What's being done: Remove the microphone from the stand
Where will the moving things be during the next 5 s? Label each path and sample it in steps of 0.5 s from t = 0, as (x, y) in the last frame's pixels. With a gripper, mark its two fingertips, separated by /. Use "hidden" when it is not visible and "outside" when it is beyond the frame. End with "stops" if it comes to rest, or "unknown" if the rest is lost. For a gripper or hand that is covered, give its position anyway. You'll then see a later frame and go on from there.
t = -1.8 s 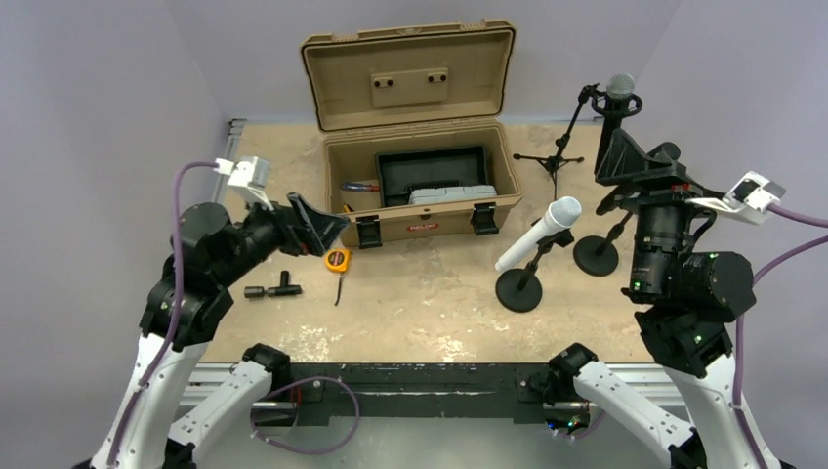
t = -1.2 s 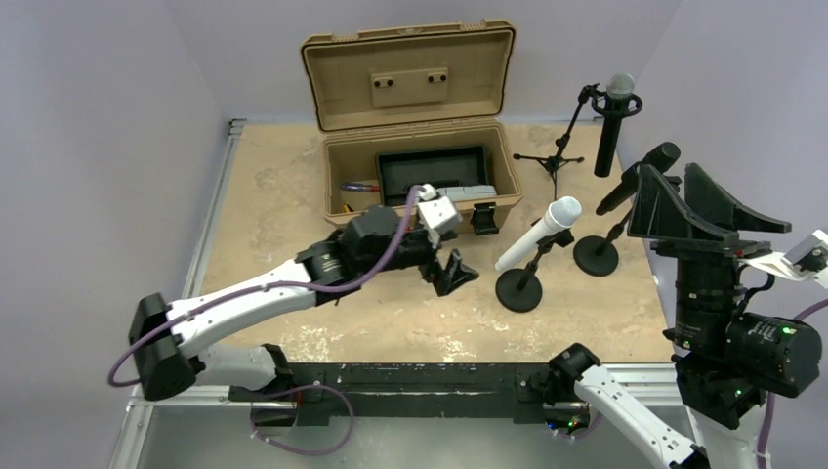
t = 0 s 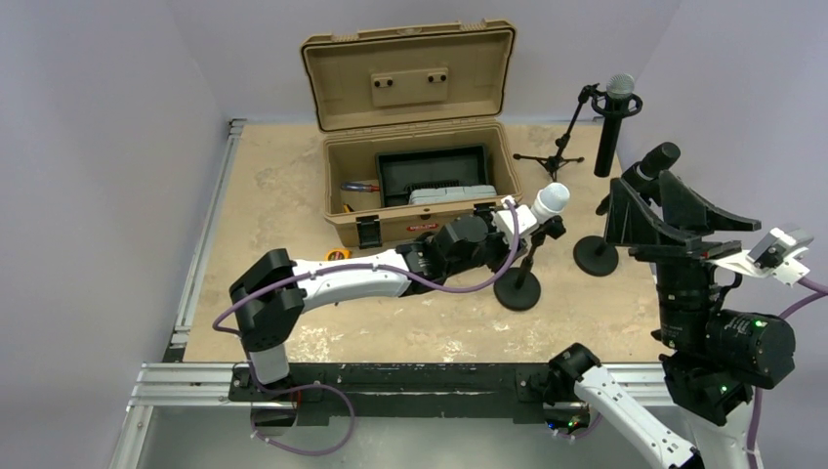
white microphone: (532, 222) (463, 244) (402, 263) (394, 264) (394, 263) (395, 262) (395, 262) (392, 260) (379, 251) (311, 214) (348, 254)
short black round-base mic stand: (525, 268) (469, 286) (420, 298) (413, 299) (413, 299) (413, 299) (413, 299) (413, 299) (413, 299) (417, 289) (464, 275)
robot's left gripper: (518, 238)/(525, 249) (452, 257)/(459, 269) (392, 272)/(399, 284) (392, 272)/(400, 285) (395, 272)/(402, 284) (396, 272)/(404, 284) (398, 273)/(405, 285) (394, 271)/(402, 283) (384, 262)/(393, 273) (322, 237)/(336, 240) (353, 281)/(365, 283)
robot's right gripper: (613, 172)/(661, 166) (543, 191)/(587, 173) (460, 239)/(484, 197) (430, 286)/(437, 237) (422, 281)/(427, 239) (417, 279)/(421, 244) (419, 269)/(421, 253) (419, 269)/(421, 252) (419, 267)/(421, 250) (427, 258)/(432, 243) (464, 235)/(474, 222)

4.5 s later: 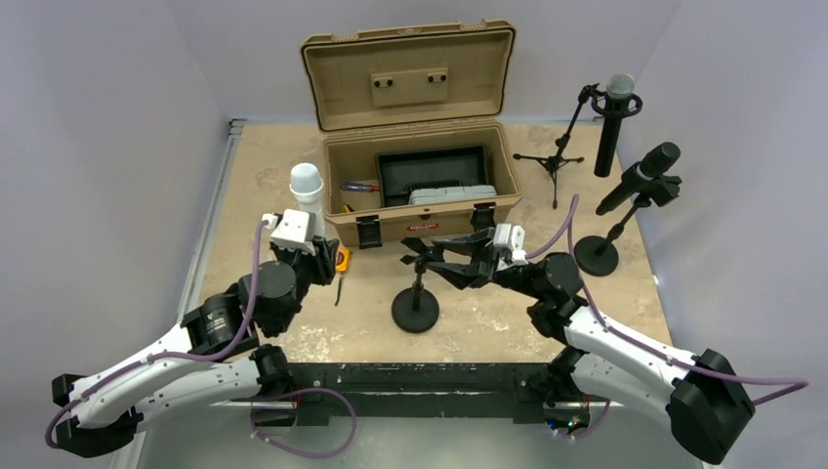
white microphone: (310, 214) (348, 254) (394, 299) (404, 300) (413, 307) stops
short black round-base mic stand: (417, 289) (464, 275) (458, 271) (460, 271) (463, 271) (469, 264) (463, 245) (464, 248) (459, 254) (454, 259) (454, 259)
robot's left gripper: (323, 237)/(337, 239) (352, 280)/(364, 282) (394, 324)/(406, 325) (404, 331)/(416, 330) (399, 327)/(423, 325) (387, 319)/(421, 318) (387, 298)/(422, 302) (373, 291)/(404, 299) stops
robot's right gripper: (427, 259)/(431, 243) (463, 235)/(473, 222) (465, 233)/(476, 222) (470, 233)/(480, 222) (470, 233)/(481, 221) (483, 221)/(495, 213) (475, 200)/(489, 194) (475, 205)/(488, 198) (462, 217)/(487, 203) (453, 210)/(481, 199) (439, 194)/(461, 186)

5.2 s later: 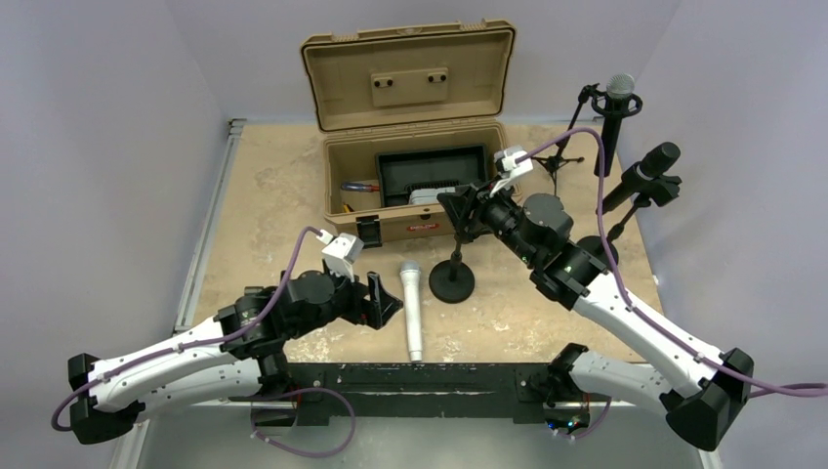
robot's left gripper: (372, 290)/(401, 302) (374, 291)/(403, 303) (374, 291)/(403, 304) (372, 291)/(400, 304) (351, 244)/(386, 265) (367, 164)/(409, 187) (363, 185)/(402, 208) (371, 189)/(408, 216) (380, 198)/(417, 231) stops
robot's right gripper: (440, 194)/(455, 188) (437, 200)/(446, 196) (432, 211)/(438, 208) (425, 224)/(437, 221) (445, 196)/(483, 190) (487, 172)/(527, 184) (568, 154)/(602, 187) (630, 143)/(659, 187) (673, 131)/(698, 179) (652, 129)/(682, 170) (656, 149)/(669, 165)

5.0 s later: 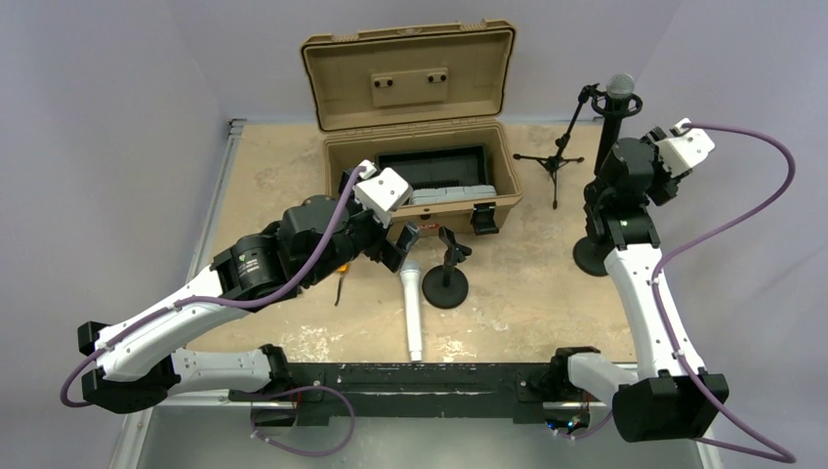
black microphone: hidden hidden (581, 183) (537, 201) (518, 208) (507, 208) (501, 207) (501, 207) (502, 207) (496, 225) (490, 234)
tall black round-base mic stand: (616, 227) (612, 229) (579, 219) (527, 231) (504, 237) (500, 240) (500, 242) (501, 243) (502, 244) (499, 270) (492, 286)
robot's left gripper: (383, 199)/(419, 232) (385, 199)/(420, 233) (391, 202)/(426, 235) (396, 203)/(430, 236) (415, 213)/(445, 249) (467, 204)/(500, 235) (492, 183)/(532, 210) (504, 182)/(529, 197) (512, 183)/(527, 198) (505, 207)/(505, 226) (505, 215)/(499, 231)
robot's right gripper: (657, 150)/(670, 165) (637, 145)/(655, 158) (582, 151)/(603, 152) (537, 177)/(555, 173) (517, 178)/(533, 175) (499, 178)/(531, 168) (549, 151)/(589, 149) (602, 162)/(639, 174) (560, 185)/(599, 185) (524, 221)/(560, 205) (502, 234)/(534, 215)

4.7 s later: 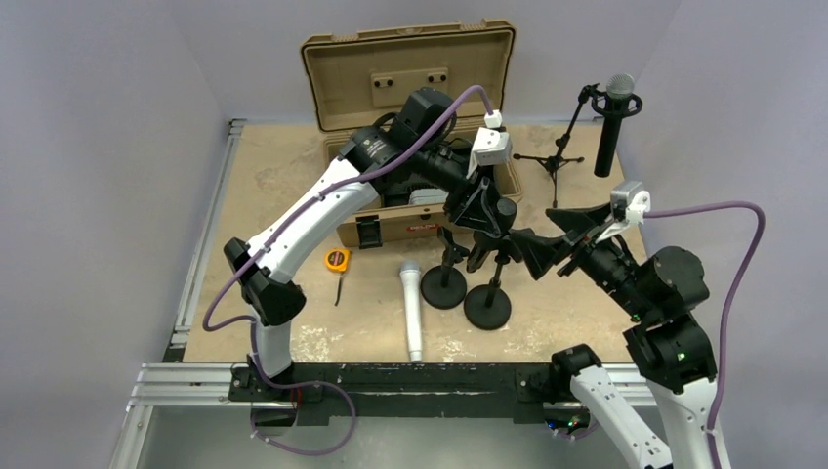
black microphone: (490, 233) (490, 234) (491, 236) (491, 237) (490, 237) (490, 237) (488, 235) (494, 223) (499, 211) stops
robot's left gripper: (505, 213)/(501, 230) (505, 217)/(498, 233) (507, 217)/(500, 234) (506, 219)/(499, 235) (506, 219)/(499, 235) (506, 219)/(499, 235) (506, 218)/(500, 234) (507, 200)/(507, 216) (517, 186)/(521, 204) (516, 167)/(527, 186) (516, 172)/(527, 190)
robot's right gripper: (512, 230)/(545, 208) (500, 242)/(530, 227) (500, 253)/(525, 235) (503, 249)/(519, 237) (501, 253)/(519, 238) (498, 255)/(518, 240) (506, 249)/(511, 245) (505, 249)/(517, 242) (506, 245)/(521, 236) stops

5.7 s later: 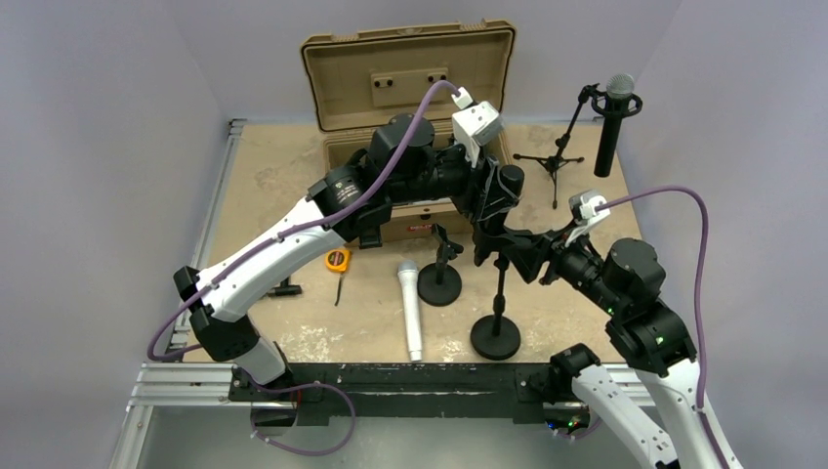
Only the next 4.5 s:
black microphone: (498, 212) (503, 186) (511, 171) (507, 173) (503, 175) (504, 171) (504, 163) (507, 151) (510, 186) (514, 206)
tall black round-base mic stand: (498, 303) (496, 273) (488, 257) (495, 260) (501, 258) (502, 255) (499, 261) (498, 260) (492, 261) (501, 271)
robot's left gripper: (505, 183)/(517, 198) (515, 157)/(527, 175) (530, 144)/(542, 161) (520, 150)/(533, 165) (507, 165)/(527, 187) (508, 168)/(529, 190) (514, 162)/(524, 172) (518, 154)/(527, 163) (522, 182)/(529, 198) (534, 218)/(536, 235)
robot's right gripper: (507, 244)/(522, 236) (507, 218)/(524, 208) (509, 208)/(526, 199) (511, 212)/(529, 203) (508, 208)/(526, 197) (509, 203)/(527, 191) (514, 202)/(532, 192) (515, 195)/(532, 187) (509, 214)/(526, 207) (497, 242)/(530, 228)

